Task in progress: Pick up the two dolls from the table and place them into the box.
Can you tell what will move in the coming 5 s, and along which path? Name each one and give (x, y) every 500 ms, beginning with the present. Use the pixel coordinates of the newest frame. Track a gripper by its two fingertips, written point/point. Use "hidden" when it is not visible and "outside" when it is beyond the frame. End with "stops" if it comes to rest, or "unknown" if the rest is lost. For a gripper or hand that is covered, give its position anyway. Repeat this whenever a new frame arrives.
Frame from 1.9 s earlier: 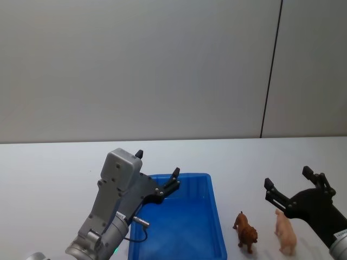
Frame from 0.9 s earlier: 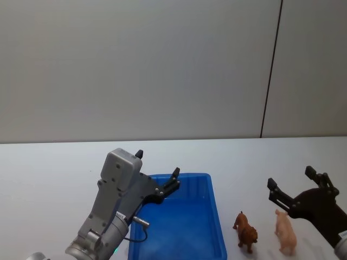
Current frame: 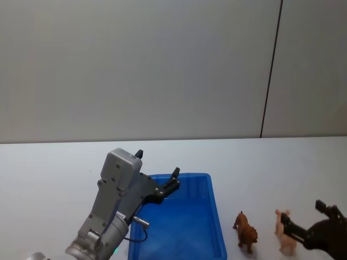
pink toy pig: (286, 232) (286, 232) (286, 232) (284, 227) (281, 211) (265, 182) (232, 159) (201, 196) (170, 234) (164, 241) (164, 241)
robot's right gripper: (283, 217)/(316, 205) (280, 239)/(312, 226) (273, 243)/(302, 232) (275, 241)/(290, 236) (278, 227)/(290, 223) (265, 191)/(276, 186) (228, 174)/(238, 168) (192, 193)/(209, 179) (196, 198)/(221, 177) (225, 199)/(252, 180) (241, 217)/(268, 199)

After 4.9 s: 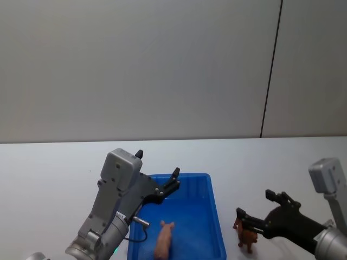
pink toy pig: (164, 241) (164, 241) (164, 241) (164, 241) (164, 241) (164, 241) (155, 245) (150, 247) stops
brown toy lion: (246, 232) (246, 232) (246, 230) (246, 220) (242, 195) (224, 177) (190, 213) (173, 239) stops
robot's left gripper: (141, 151)/(176, 168) (141, 151)/(176, 168) (141, 151)/(176, 168) (141, 151)/(176, 168) (141, 151)/(176, 168) (141, 151)/(176, 168) (141, 151)/(176, 168) (141, 151)/(176, 168) (140, 152)/(175, 169) (117, 163)/(152, 180) (87, 194)/(124, 209)
robot's right gripper: (239, 212)/(266, 194) (244, 234)/(271, 216) (245, 239)/(266, 226) (249, 226)/(258, 221) (247, 202)/(257, 196) (228, 174)/(237, 167) (201, 189)/(218, 177) (208, 197)/(234, 180) (234, 201)/(260, 183) (243, 203)/(269, 185) (245, 203)/(272, 185)

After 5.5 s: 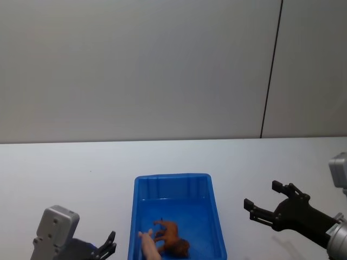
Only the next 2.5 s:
blue yarn ball: (88, 253) (88, 253) (88, 253) (89, 247) (92, 217) (128, 179)
robot's left gripper: (75, 219)/(111, 233) (71, 236)/(106, 248) (73, 242)/(103, 252) (81, 243)/(99, 249) (86, 210)/(100, 215) (122, 169)/(138, 178)

